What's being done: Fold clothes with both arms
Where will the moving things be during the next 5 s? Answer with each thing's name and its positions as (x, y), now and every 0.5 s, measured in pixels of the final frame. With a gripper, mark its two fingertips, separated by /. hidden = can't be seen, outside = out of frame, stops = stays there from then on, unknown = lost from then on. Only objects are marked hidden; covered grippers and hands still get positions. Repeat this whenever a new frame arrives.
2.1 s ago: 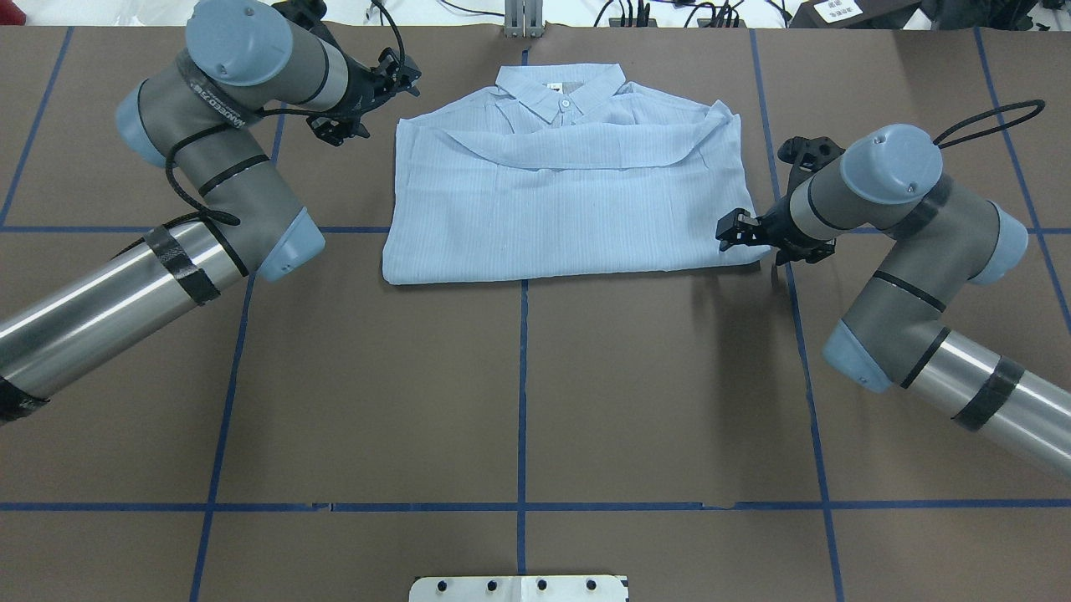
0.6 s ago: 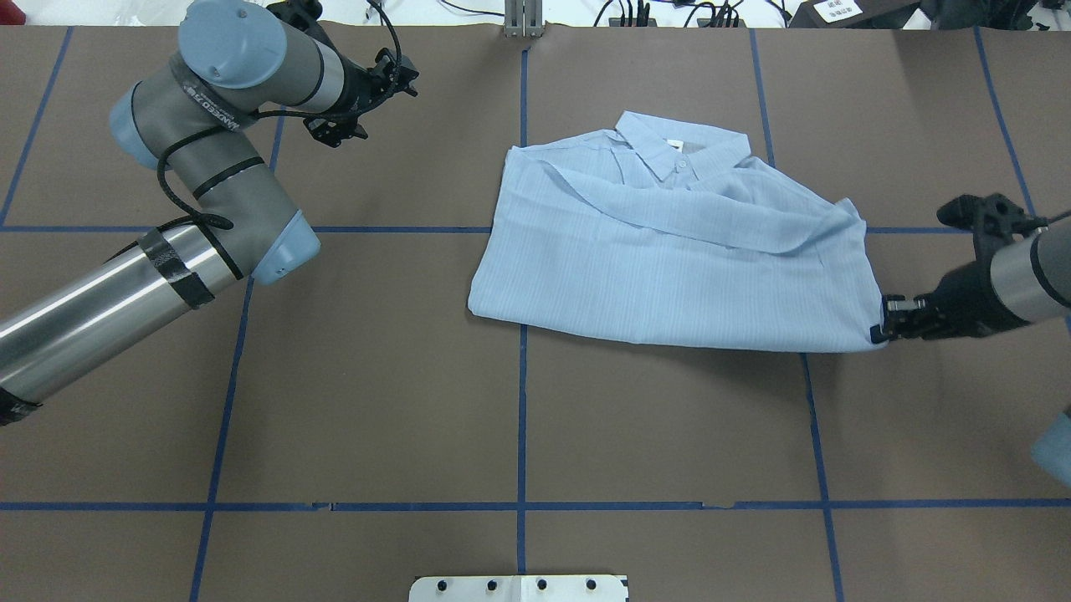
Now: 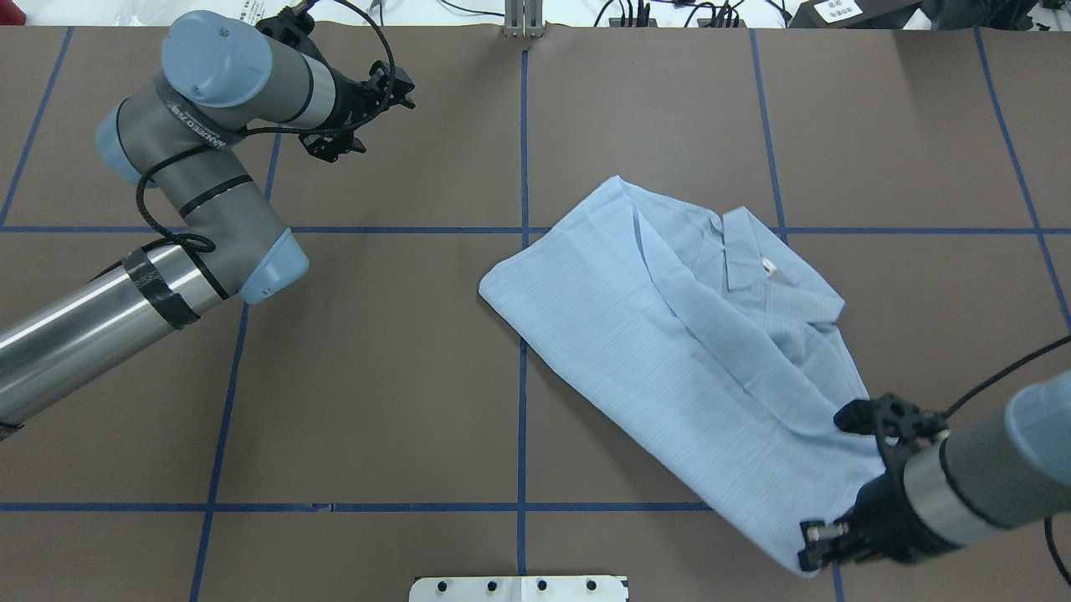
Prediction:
light blue collared shirt: (698, 355) (701, 402) (703, 421) (703, 421) (703, 421) (703, 421) (705, 419) (686, 403) (617, 354) (565, 307) (552, 288)
robot's left gripper: (365, 145)/(410, 105) (366, 154)/(411, 114) (414, 218)/(464, 181) (473, 296)/(524, 262) (493, 333)/(543, 303) (494, 339)/(540, 312) (511, 331)/(529, 321) (495, 290)/(496, 290) (444, 202)/(444, 201) (447, 130)/(447, 129) (451, 109)/(455, 107)
robot's right gripper: (804, 557)/(805, 556) outside (698, 534)/(751, 538) (692, 362)/(753, 368) (711, 306)/(771, 306) (716, 301)/(776, 301) (718, 297)/(778, 298) (734, 278)/(792, 281) (730, 260)/(789, 265) (709, 250)/(769, 257) (707, 252)/(767, 259)

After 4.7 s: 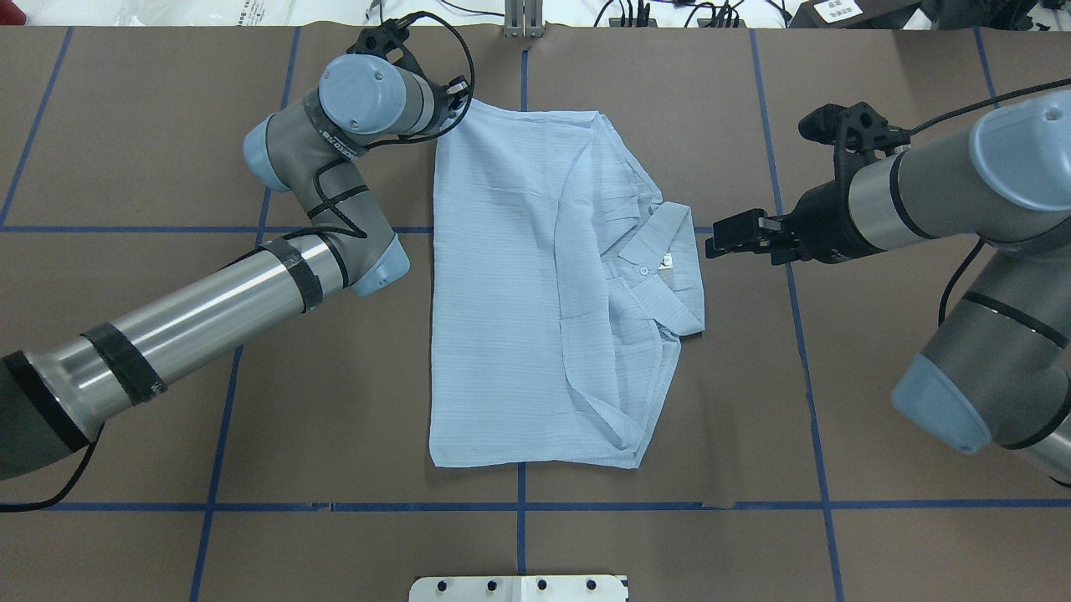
robot's left gripper: (450, 113)/(450, 113) (447, 108)/(466, 97) (400, 125)/(448, 99) (359, 149)/(411, 124) (351, 155)/(405, 130) (350, 158)/(403, 134) (350, 160)/(403, 136) (352, 160)/(405, 136) (355, 159)/(409, 135) (358, 161)/(412, 137) (395, 241)/(448, 214)
robot's right gripper: (708, 251)/(768, 257) (703, 255)/(763, 261) (647, 276)/(711, 277) (584, 326)/(648, 314) (560, 379)/(620, 357) (561, 394)/(619, 370) (575, 400)/(631, 374) (612, 380)/(666, 351) (728, 382)/(784, 349) (740, 375)/(798, 341) (706, 361)/(765, 332)

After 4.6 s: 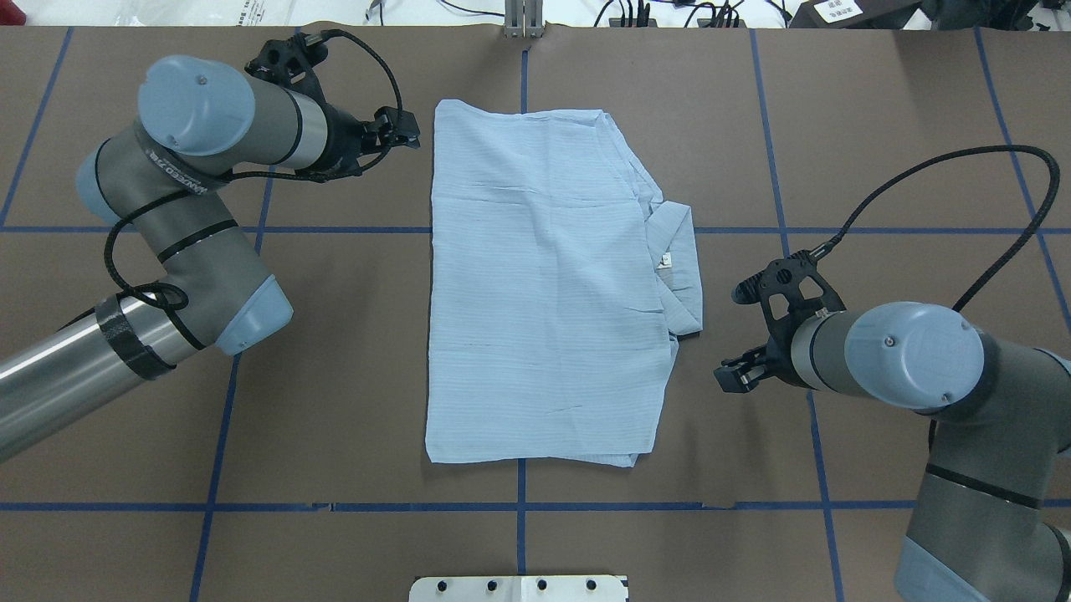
robot's left gripper: (363, 169)/(416, 144) (400, 269)/(454, 241) (426, 394)/(485, 363) (418, 448)/(476, 420) (416, 461)/(470, 436) (433, 457)/(461, 444) (443, 441)/(452, 437) (453, 423)/(454, 423) stops
robot's right gripper: (730, 368)/(788, 335) (703, 362)/(763, 335) (693, 365)/(755, 346) (679, 362)/(742, 345) (670, 358)/(734, 343) (669, 357)/(733, 342) (670, 356)/(734, 341) (661, 373)/(727, 365) (621, 425)/(688, 441) (600, 432)/(660, 464) (595, 426)/(653, 459)

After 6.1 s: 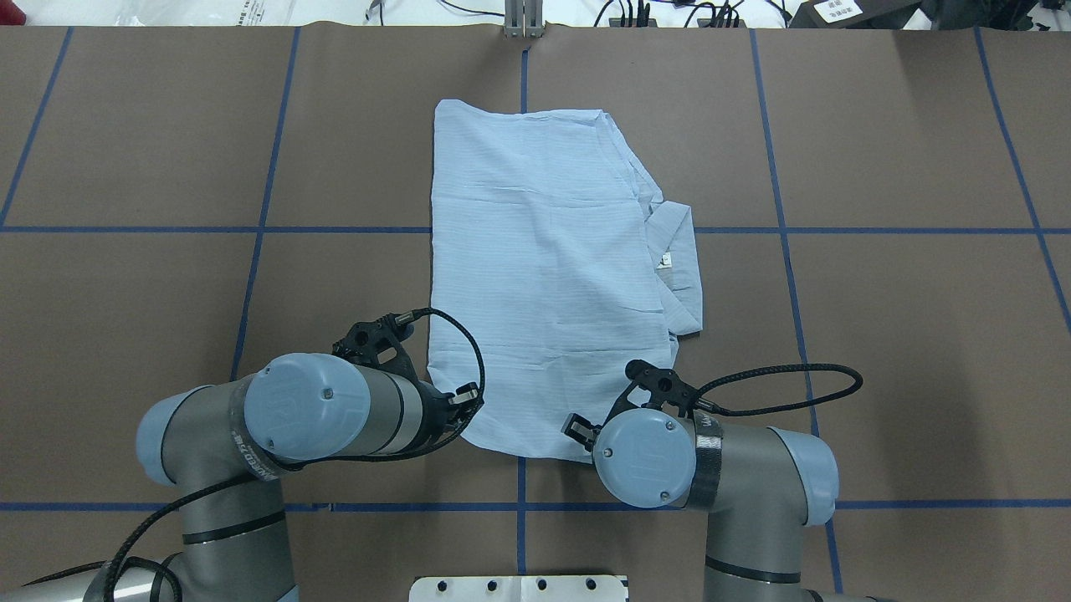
light blue collared shirt: (551, 288) (551, 288) (551, 288) (551, 288) (551, 288) (549, 322) (546, 365) (540, 405) (539, 376) (539, 352) (537, 338)
robot's left gripper: (460, 420)/(461, 420) (459, 420)/(460, 420) (460, 420)/(460, 420) (459, 420)/(460, 420) (461, 419)/(462, 419) (465, 440)/(466, 439) (457, 499)/(459, 498) (440, 548)/(441, 547) (424, 464)/(425, 463) (414, 341)/(415, 340) (417, 265)/(418, 264)
robot's right gripper: (587, 436)/(644, 468) (587, 443)/(641, 473) (596, 441)/(633, 462) (612, 446)/(616, 448) (608, 443)/(609, 444) (601, 453)/(603, 454) (598, 507)/(600, 508) (601, 560)/(602, 560) (611, 450)/(612, 451) (602, 358)/(604, 359) (595, 283)/(597, 284)

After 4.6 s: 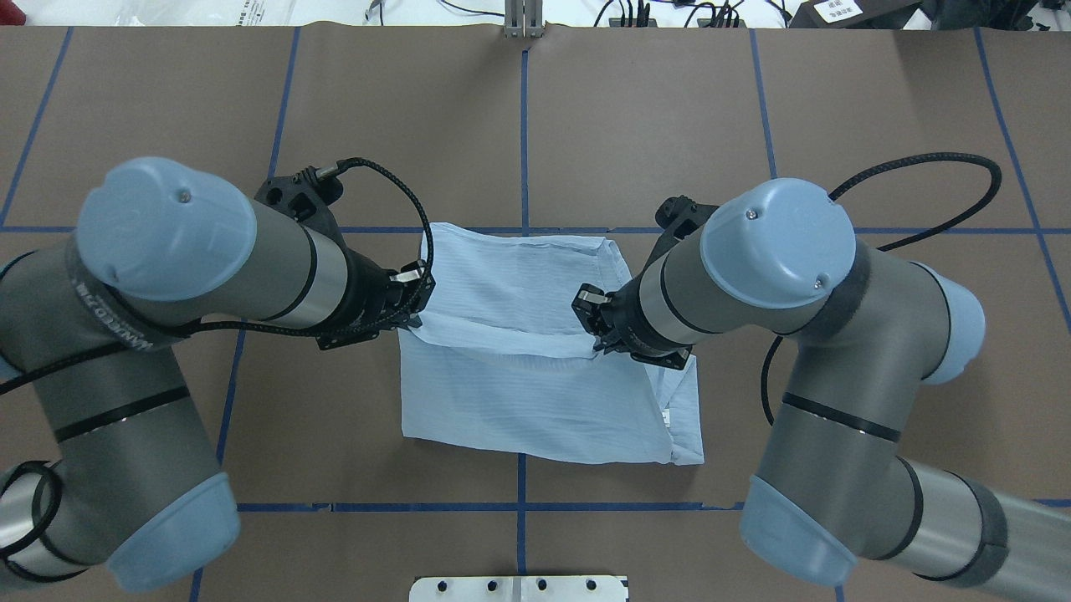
light blue collared shirt: (539, 348) (537, 336) (537, 324) (537, 316) stops
robot's left gripper: (414, 319)/(415, 319) (420, 254)/(421, 253) (417, 223)/(418, 222) (416, 215)/(417, 215) (425, 215)/(426, 215) (406, 214)/(431, 199) (362, 197)/(415, 163) (259, 179)/(319, 158) (77, 145)/(143, 146) outside outside
robot's right gripper: (600, 343)/(601, 344) (595, 270)/(596, 271) (589, 231)/(590, 231) (578, 218)/(579, 218) (570, 214)/(572, 215) (565, 198)/(599, 214) (564, 177)/(623, 202) (662, 145)/(728, 157) (822, 136)/(892, 130) (999, 173)/(1063, 152) outside

